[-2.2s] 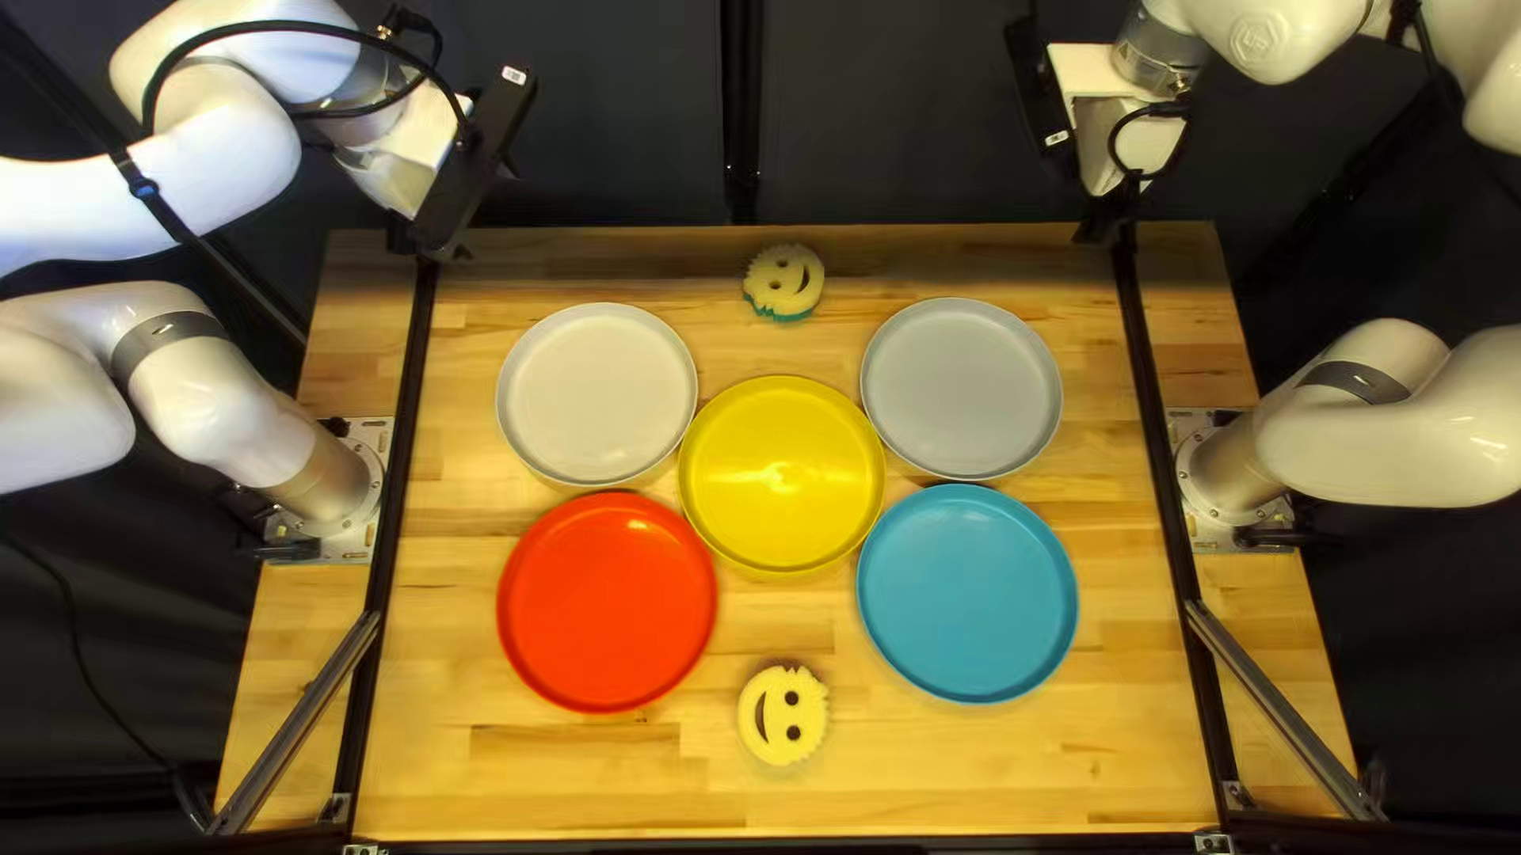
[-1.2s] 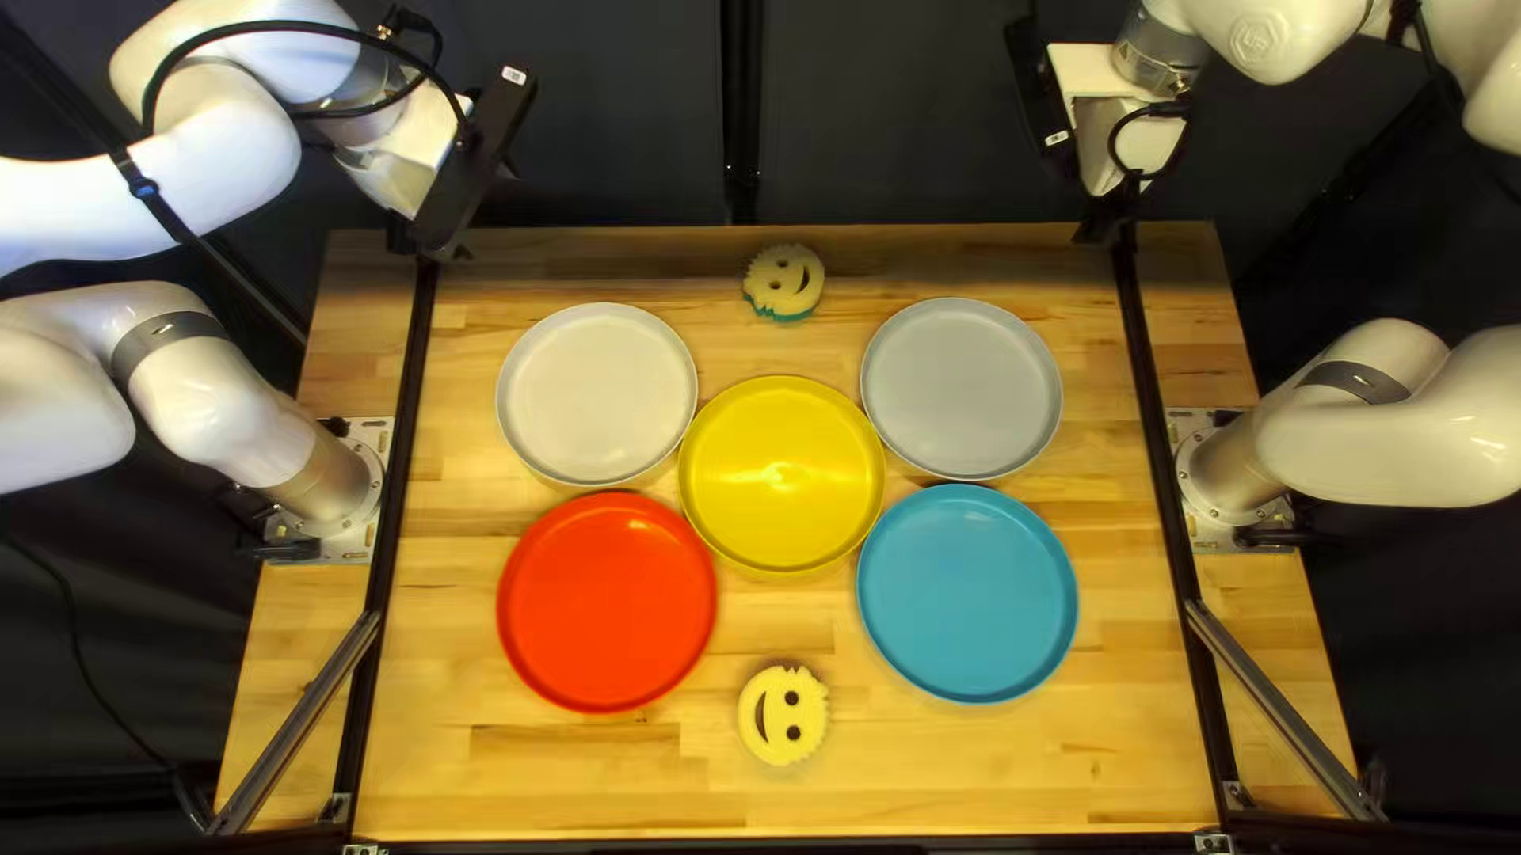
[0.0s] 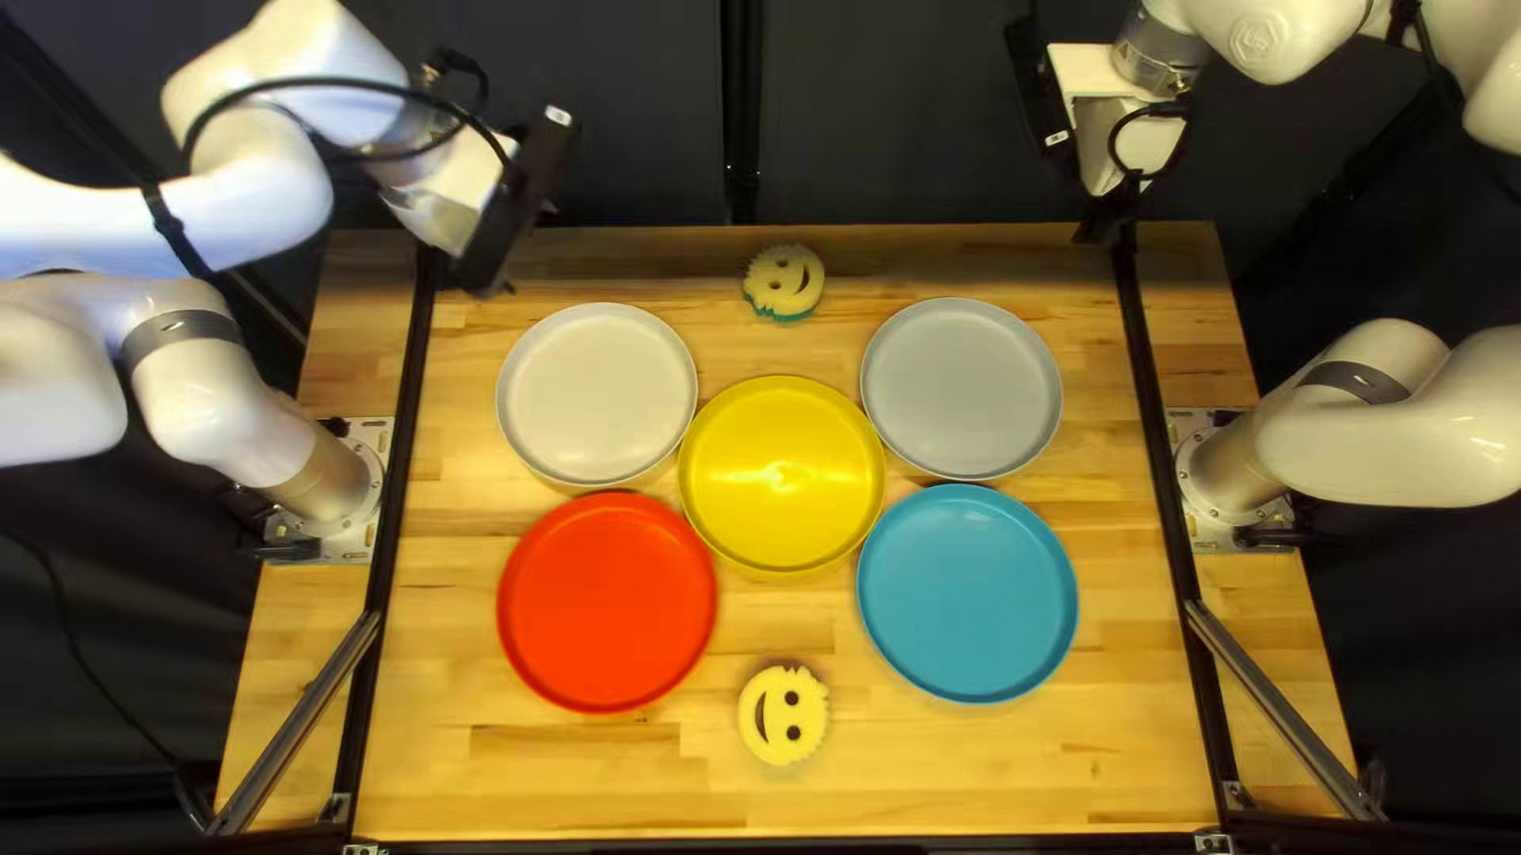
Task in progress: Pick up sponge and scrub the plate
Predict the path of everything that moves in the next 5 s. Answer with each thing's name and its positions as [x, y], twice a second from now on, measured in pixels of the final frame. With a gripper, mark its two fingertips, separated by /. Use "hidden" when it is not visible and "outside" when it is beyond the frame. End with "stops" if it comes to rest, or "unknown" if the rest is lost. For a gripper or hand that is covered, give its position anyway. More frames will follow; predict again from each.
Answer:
robot's left gripper: [541, 207]/[498, 284] [596, 247]/[550, 325] [647, 308]/[603, 386] [711, 397]/[666, 472] [727, 450]/[678, 525] [743, 552]/[692, 628] [741, 550]/[690, 626] [744, 552]/[693, 628] [770, 638]/[716, 717] [774, 660]/[721, 741] [788, 741]/[738, 822]

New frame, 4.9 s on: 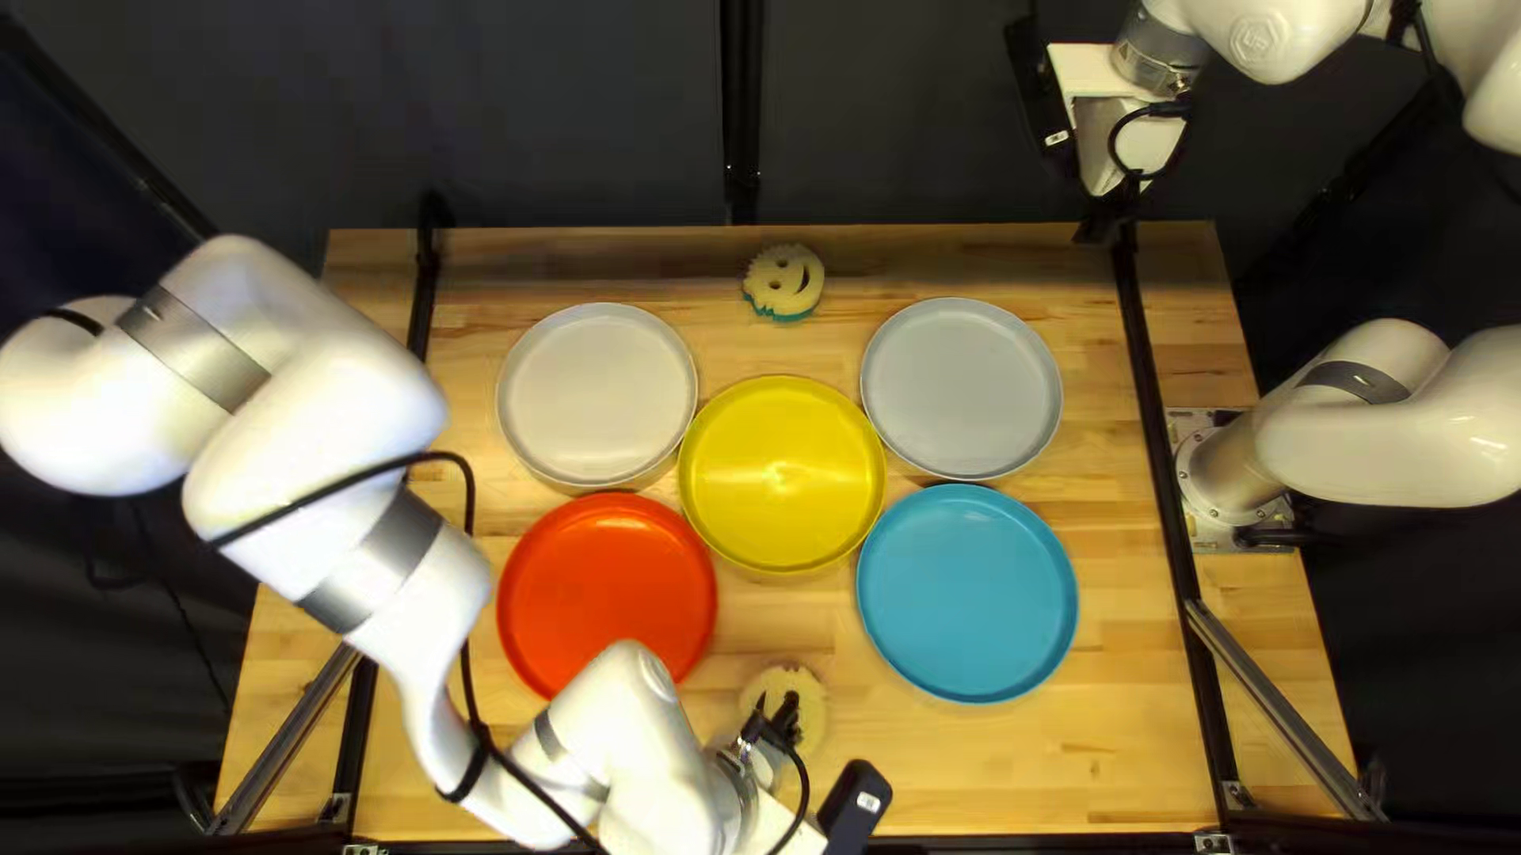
yellow smiley sponge: [782, 712] [782, 712] [782, 712] [772, 706] [750, 691] [728, 676] [704, 648] [681, 617] [660, 589] [649, 588] [639, 587]
robot's left gripper: [781, 726]/[730, 806] [791, 737]/[746, 814] [789, 717]/[746, 791] [773, 746]/[773, 746] [770, 746]/[770, 746] [717, 717]/[717, 717] [643, 693]/[643, 693] [634, 663]/[634, 663] [647, 608]/[647, 608] [634, 678]/[634, 678] [631, 621]/[631, 621]

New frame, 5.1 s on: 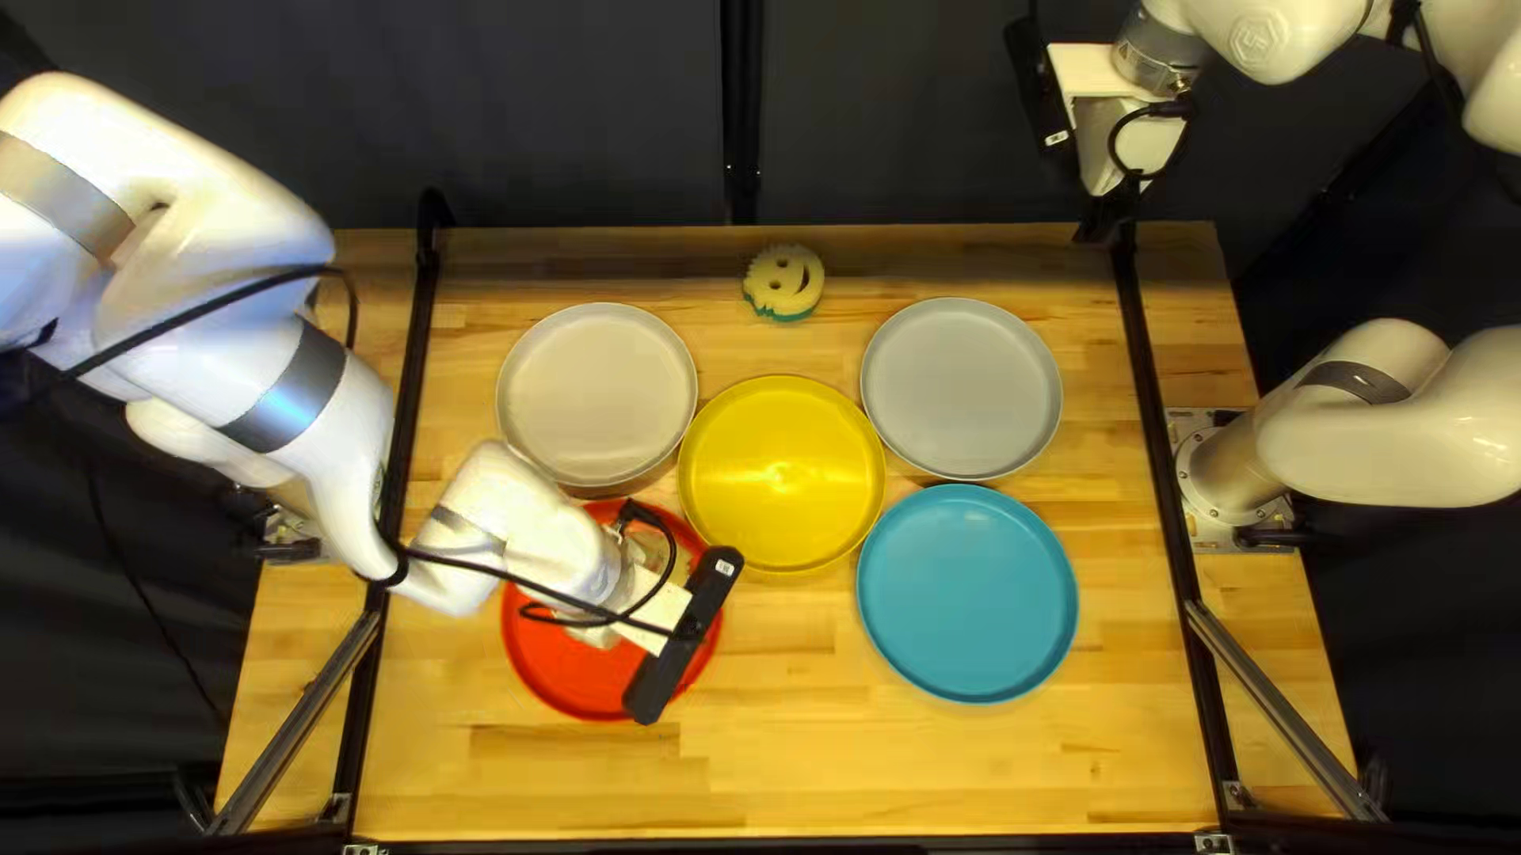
yellow smiley sponge: [637, 587] [625, 598] [613, 609] [603, 592] [598, 565] [592, 570] [582, 565] [568, 601] stops
robot's left gripper: [631, 608]/[631, 608] [615, 621]/[615, 621] [601, 682]/[601, 682] [599, 611]/[599, 611] [589, 610]/[589, 610] [589, 611]/[589, 611] [576, 603]/[576, 603] [556, 637]/[556, 637] [555, 668]/[555, 668] [543, 595]/[543, 595] [558, 639]/[558, 639]

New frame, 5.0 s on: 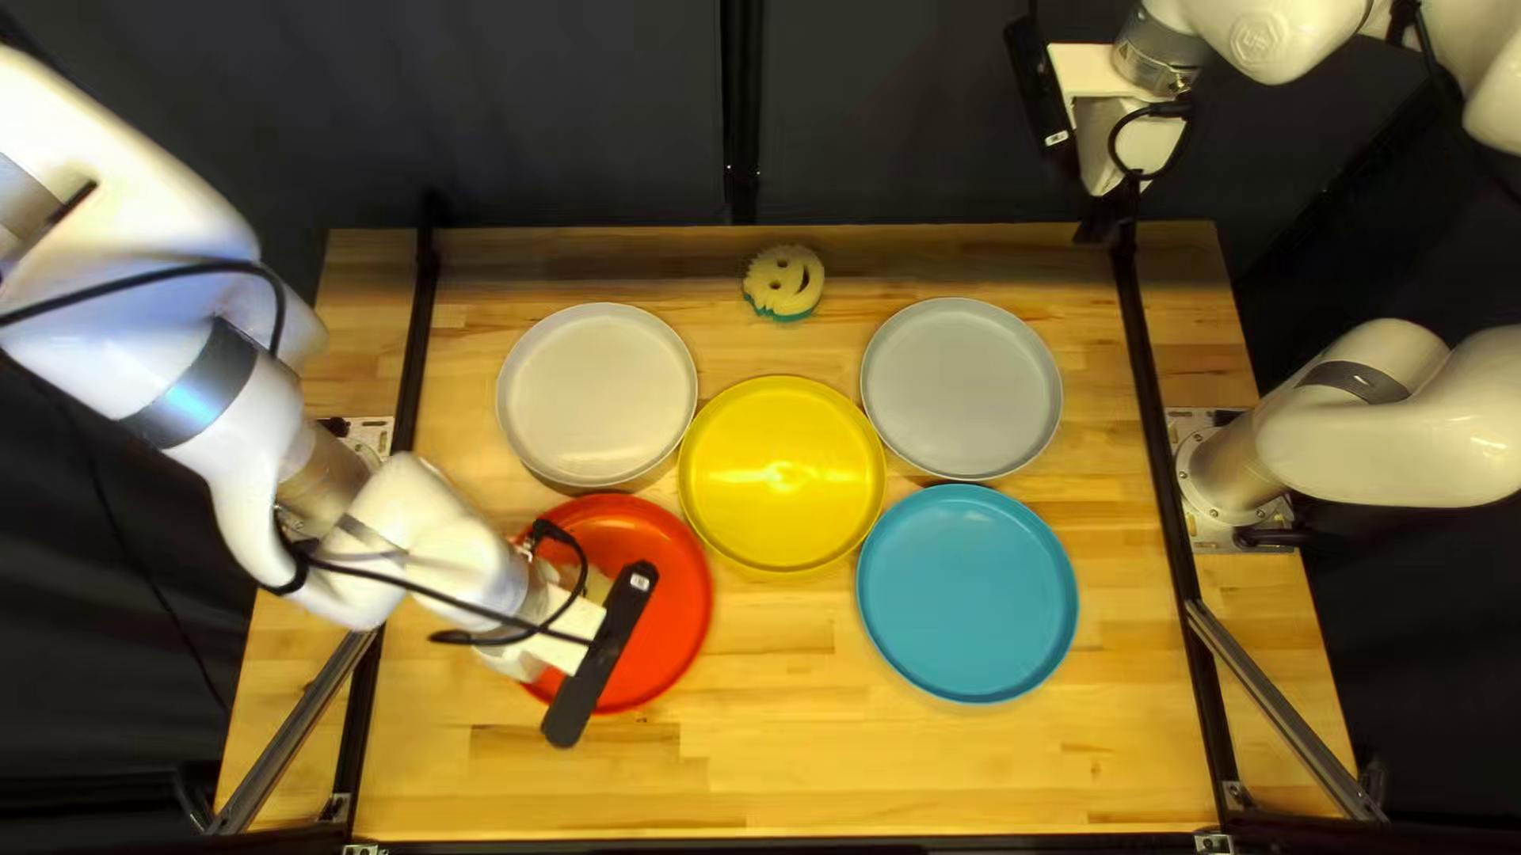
yellow smiley sponge: [568, 601] [576, 599] [580, 565] [596, 600] [616, 617] [629, 599] [633, 609] [637, 620] [632, 624] [616, 617] [599, 611]
robot's left gripper: [558, 639]/[558, 639] [561, 659]/[561, 659] [573, 597]/[573, 597] [583, 632]/[583, 632] [603, 656]/[603, 656] [632, 619]/[632, 619] [604, 664]/[604, 664] [592, 663]/[592, 663] [628, 641]/[628, 641] [567, 628]/[567, 628] [555, 628]/[555, 628]

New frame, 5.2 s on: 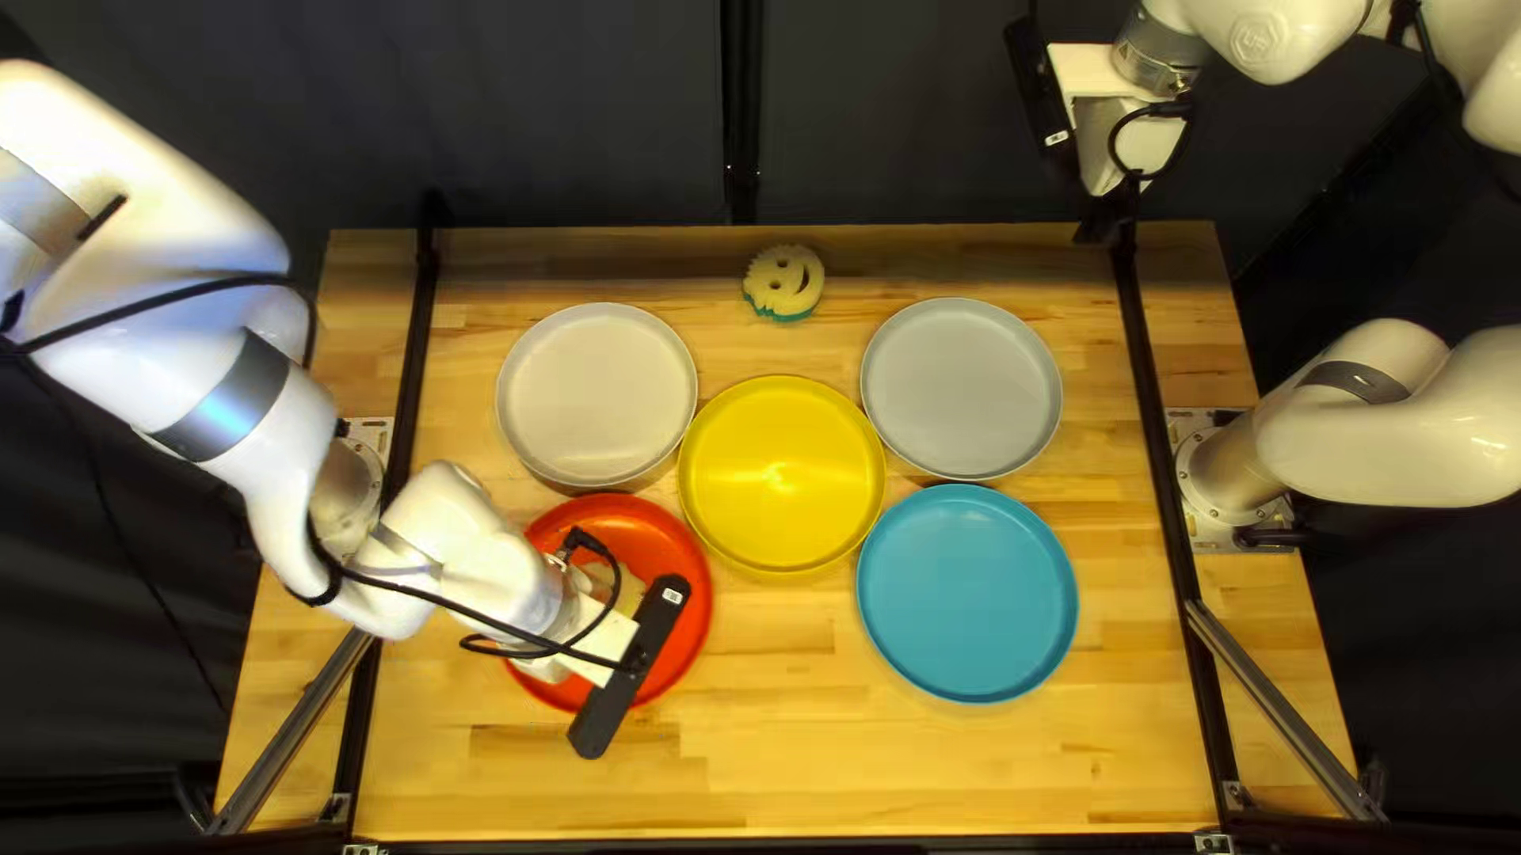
yellow smiley sponge: [592, 608] [620, 599] [580, 575] [594, 543] [593, 549] [592, 555] [614, 575] [596, 592] [580, 597] [584, 604] [580, 613]
robot's left gripper: [581, 636]/[581, 636] [620, 628]/[620, 628] [560, 605]/[560, 605] [592, 574]/[592, 574] [588, 581]/[588, 581] [549, 587]/[549, 587] [622, 603]/[622, 603] [586, 626]/[586, 626] [550, 628]/[550, 628] [626, 636]/[626, 636] [587, 647]/[587, 647]

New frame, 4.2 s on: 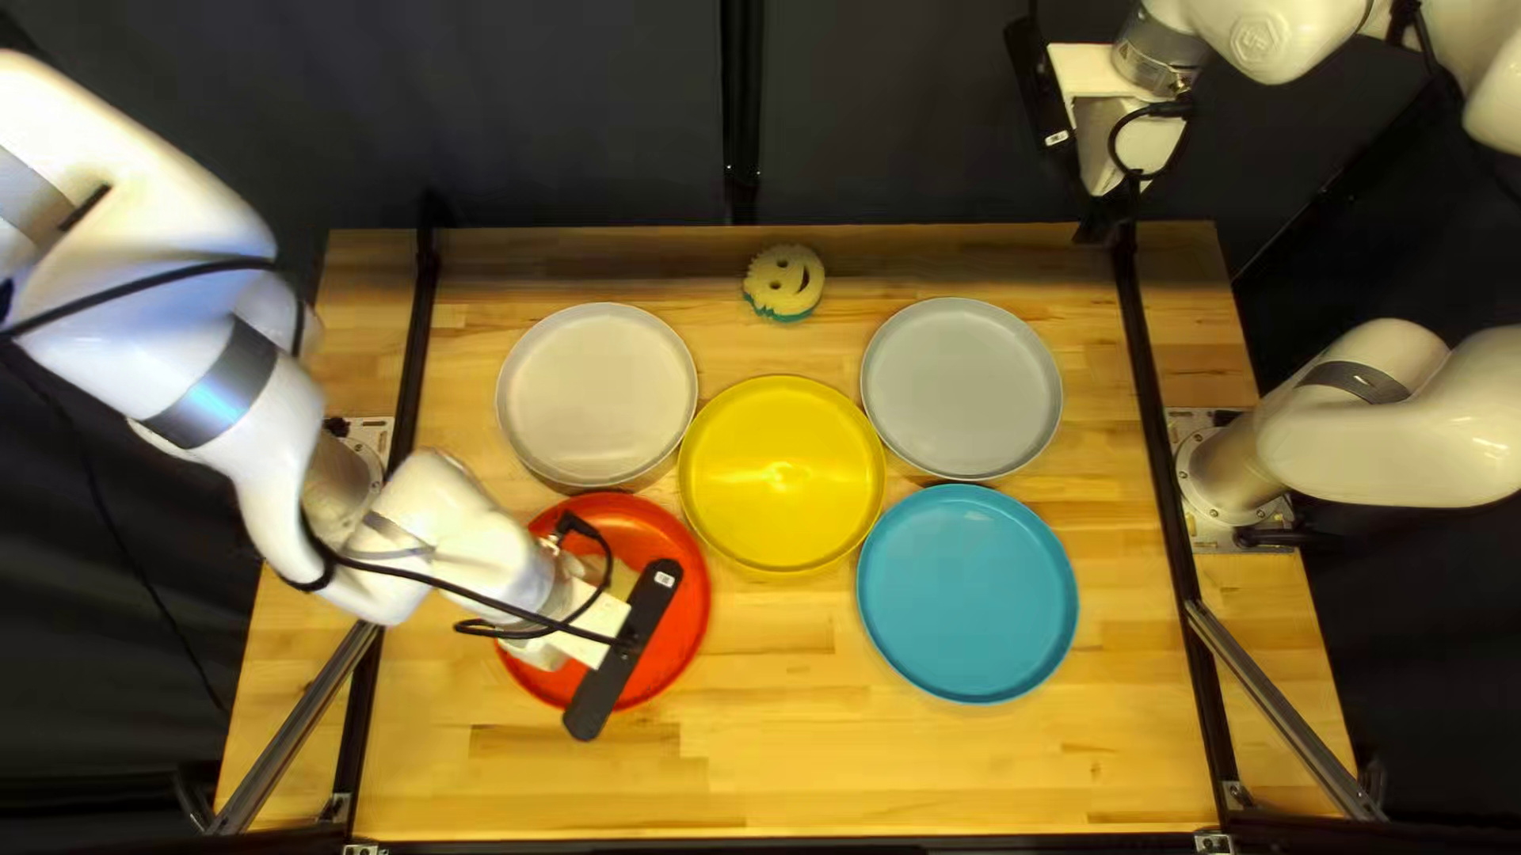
yellow smiley sponge: [587, 598] [582, 608] [578, 617] [593, 624] [602, 576] [580, 471] [578, 428] [585, 429] [598, 432] [619, 428] [586, 429]
robot's left gripper: [576, 629]/[576, 629] [623, 639]/[623, 639] [564, 651]/[564, 651] [581, 656]/[581, 656] [605, 637]/[605, 637] [571, 515]/[571, 515] [571, 454]/[571, 454] [576, 460]/[576, 460] [589, 454]/[589, 454] [619, 452]/[619, 452] [579, 453]/[579, 453]

